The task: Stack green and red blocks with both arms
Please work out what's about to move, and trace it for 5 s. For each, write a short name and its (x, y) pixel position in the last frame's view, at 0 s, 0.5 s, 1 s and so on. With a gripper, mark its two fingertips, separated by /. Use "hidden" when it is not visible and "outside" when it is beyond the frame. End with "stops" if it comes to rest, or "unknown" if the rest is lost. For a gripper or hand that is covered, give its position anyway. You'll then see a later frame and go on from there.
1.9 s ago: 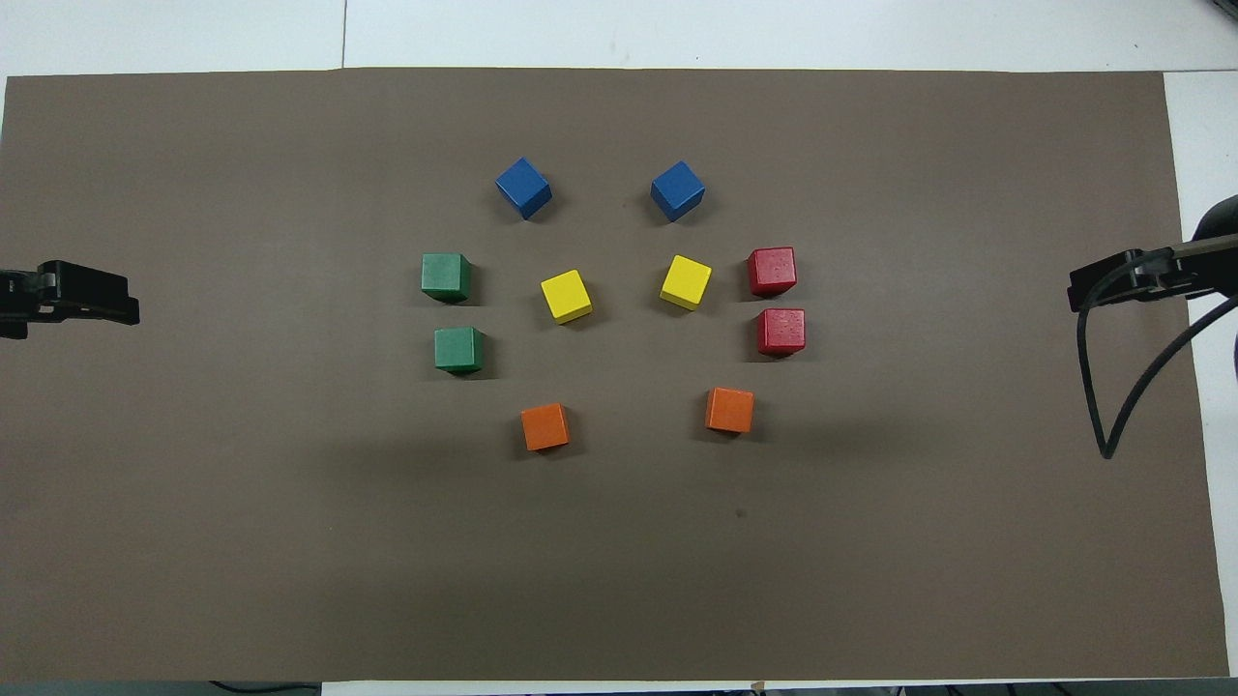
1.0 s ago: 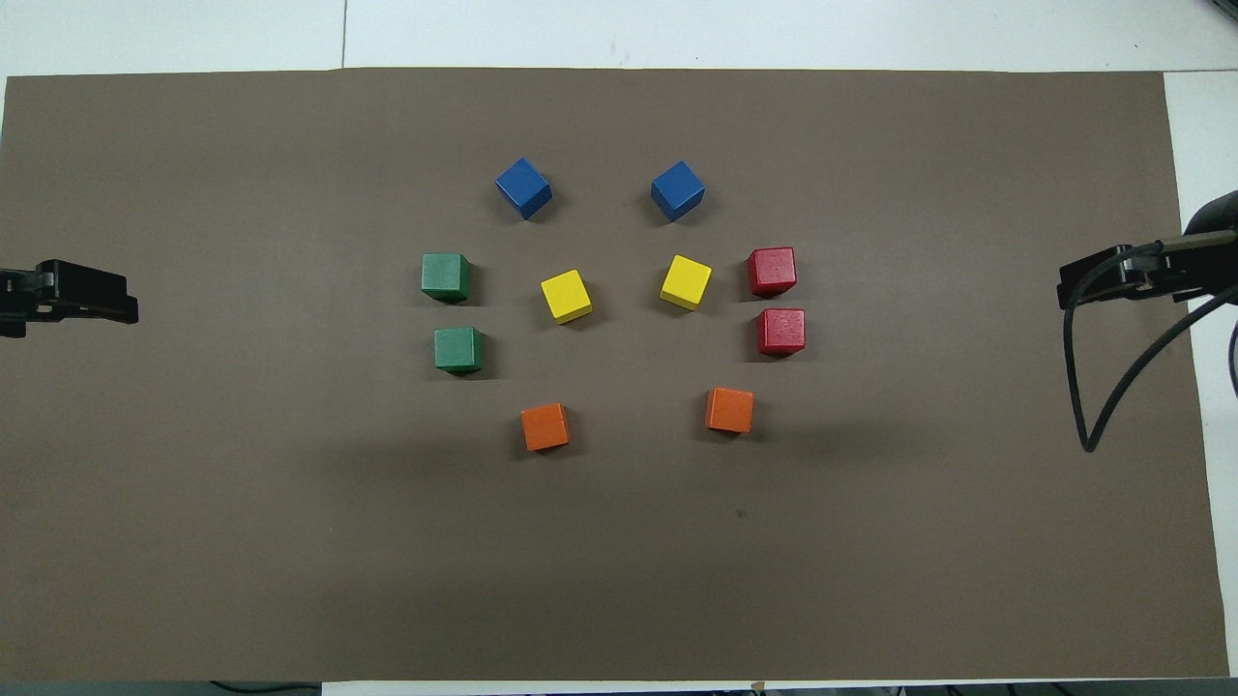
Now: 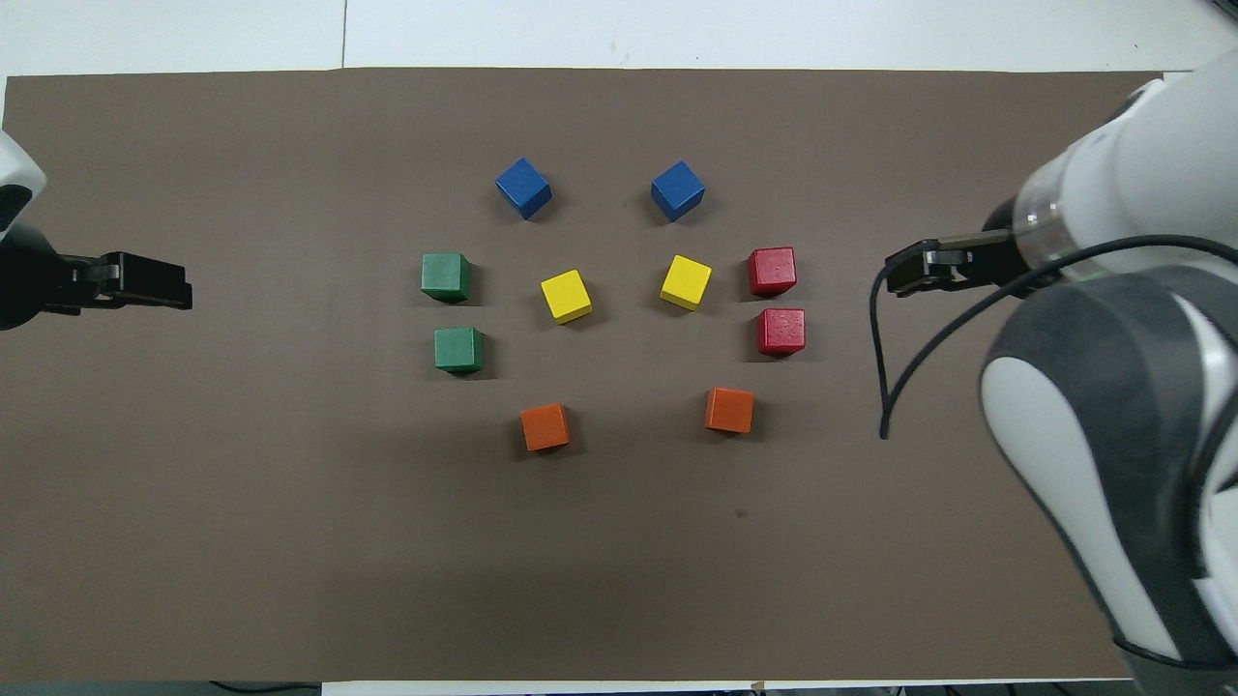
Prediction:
green block: (457, 350) (457, 350) (457, 350) (457, 350) hidden hidden hidden hidden (346, 315) (173, 341) (106, 371)
red block: (780, 331) (780, 331) (780, 331) (780, 331) (780, 331) (780, 331) (780, 331) (780, 331) (780, 331) (862, 290) (952, 265)
robot's left gripper: (190, 292)/(86, 299) (343, 306)/(254, 304) (435, 322)/(358, 318) (471, 341)/(400, 338) (492, 353)/(423, 353) (502, 358)/(435, 357) (498, 352)/(437, 349) (478, 347)/(440, 344) (374, 316)/(331, 318) (167, 343)/(123, 342) (133, 384)/(91, 382)
robot's right gripper: (989, 279)/(889, 283) (878, 255)/(800, 256) (858, 266)/(784, 266) (839, 300)/(769, 298) (833, 318)/(764, 315) (828, 324)/(763, 322) (823, 327)/(758, 324) (818, 329)/(755, 326) (806, 334)/(760, 332) (851, 303)/(806, 303) (1032, 253)/(985, 259)

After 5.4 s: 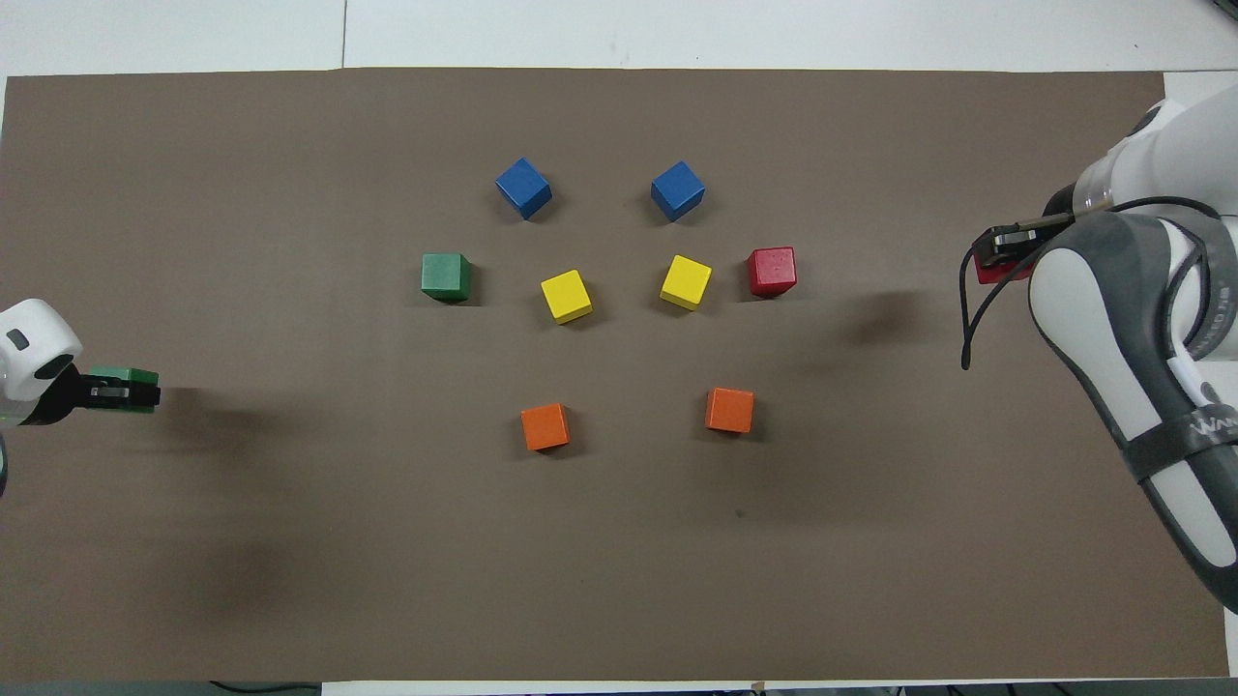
green block: (124, 389) (147, 396) (153, 398) (153, 398) (153, 398) (153, 398) (153, 398) (153, 398) (153, 398) hidden hidden
green block: (445, 276) (445, 276) (445, 276) (445, 276) (445, 276) (445, 276) (445, 276) (445, 276) (445, 276) (445, 276) (374, 262)
red block: (1004, 259) (983, 275) (988, 285) (983, 291) (980, 294) (977, 296) (977, 296) (977, 296) hidden (977, 296) (977, 296)
robot's left gripper: (157, 400)/(117, 399) (172, 401)/(133, 400) (174, 400)/(135, 399) (178, 397)/(112, 392) (117, 324)/(37, 310) (303, 259)/(222, 252) (431, 253)/(361, 245) (468, 265)/(402, 252) (475, 270)/(411, 262) (472, 276)/(422, 272) (450, 266)/(411, 264)
robot's right gripper: (1014, 260)/(969, 266) (1006, 277)/(964, 281) (1012, 285)/(971, 289) (1003, 292)/(963, 296) (999, 298)/(959, 303) (1001, 297)/(954, 302) (1028, 285)/(957, 292) (964, 242)/(882, 237) (860, 245)/(786, 247) (831, 248)/(761, 252) (809, 252)/(741, 258)

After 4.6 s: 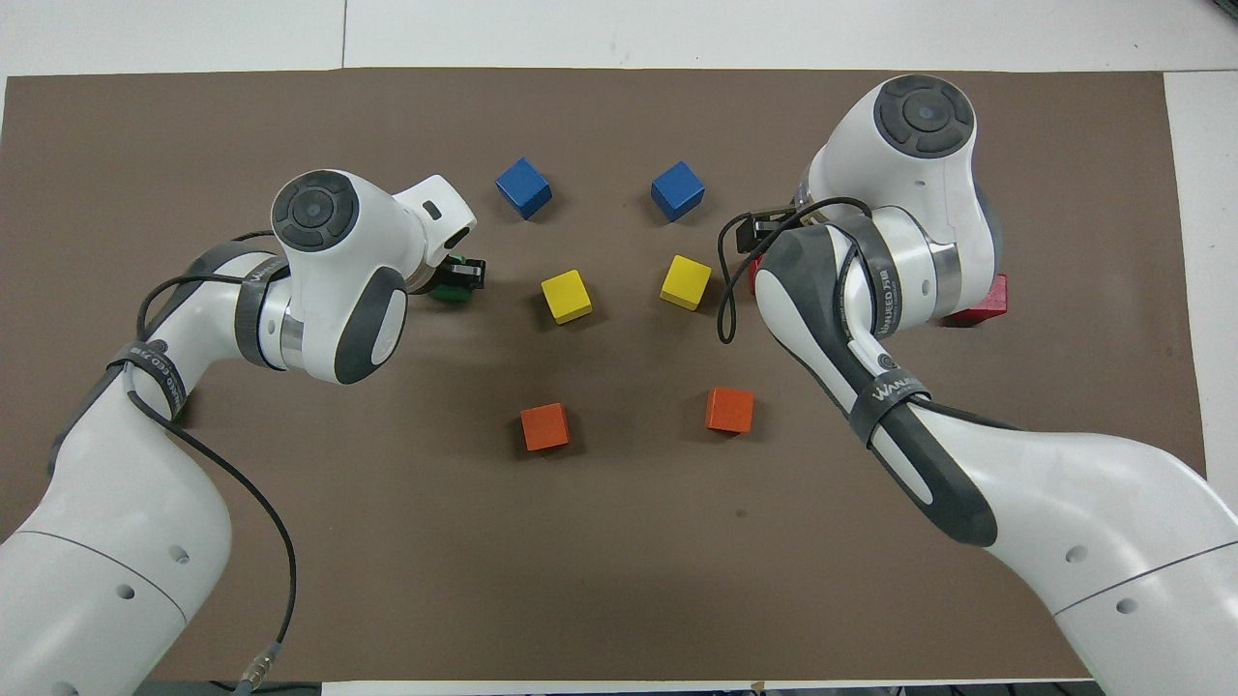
green block: (445, 276) (359, 258) (226, 274) (89, 339) (77, 375) (104, 384) (113, 389) (114, 391) stops
red block: (772, 271) hidden hidden hidden (890, 240) (956, 245) (1015, 254) (1026, 262) (1029, 269) (1022, 274) (1009, 281)
robot's left gripper: (469, 277)/(427, 274) (429, 258)/(389, 257) (238, 273)/(190, 273) (86, 353)/(40, 349) (114, 380)/(70, 377) (130, 385)/(87, 382) (141, 389)/(99, 387) (140, 390)/(98, 390) (141, 389)/(99, 390) (142, 389)/(100, 389) (176, 394)/(107, 393)
robot's right gripper: (827, 248)/(757, 252) (809, 253)/(741, 258) (804, 263)/(738, 268) (796, 273)/(753, 276) (849, 248)/(806, 250) (999, 239)/(951, 244) (1031, 246)/(986, 253) (1050, 261)/(1006, 265) (1046, 270)/(1002, 274) (1035, 275)/(993, 278) (1026, 282)/(984, 284)

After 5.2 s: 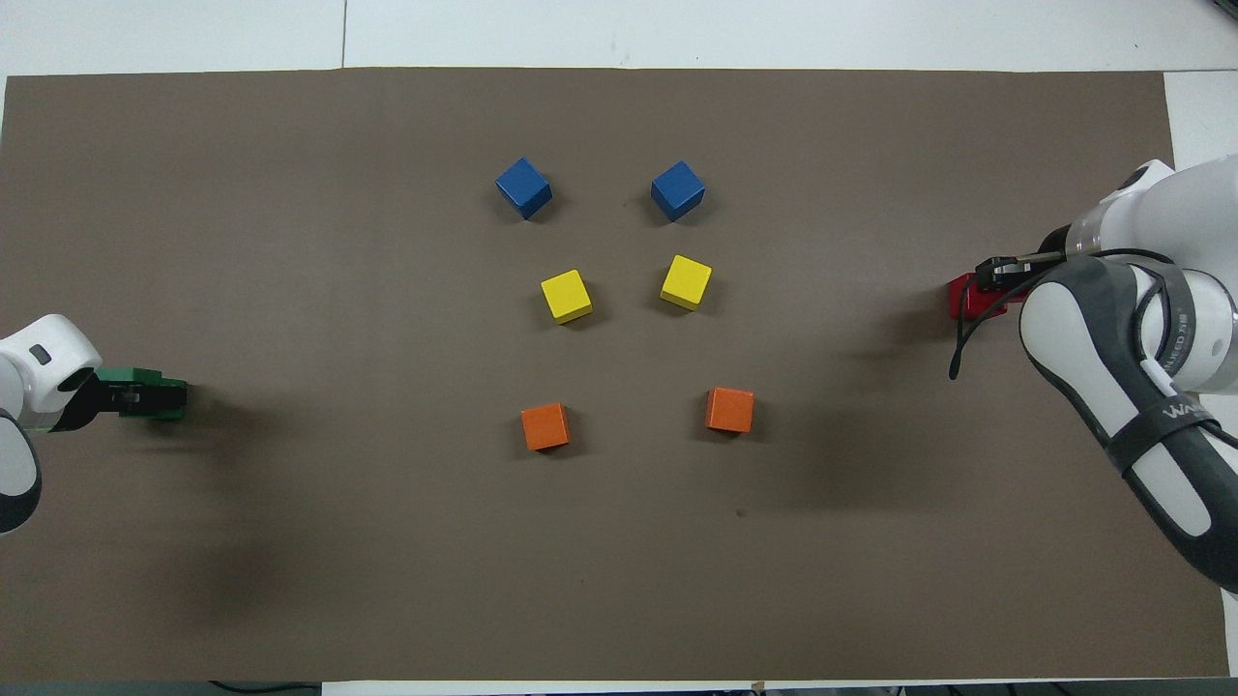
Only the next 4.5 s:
robot's left gripper: (174, 393)/(107, 391) (135, 370)/(64, 366) (55, 325)/outside (60, 316)/outside (104, 292)/(10, 311) (140, 290)/(46, 307) (139, 286)/(41, 300) (112, 309)/(3, 318) stops
robot's right gripper: (1023, 284)/(981, 286) (1017, 288)/(976, 289) (1015, 291)/(974, 291) (1011, 293)/(971, 293) (1025, 294)/(961, 292) (1034, 296)/(963, 293) (1100, 308)/(1013, 310) (1157, 346)/(1056, 357) (1144, 315)/(1045, 327) (1145, 316)/(1046, 327)

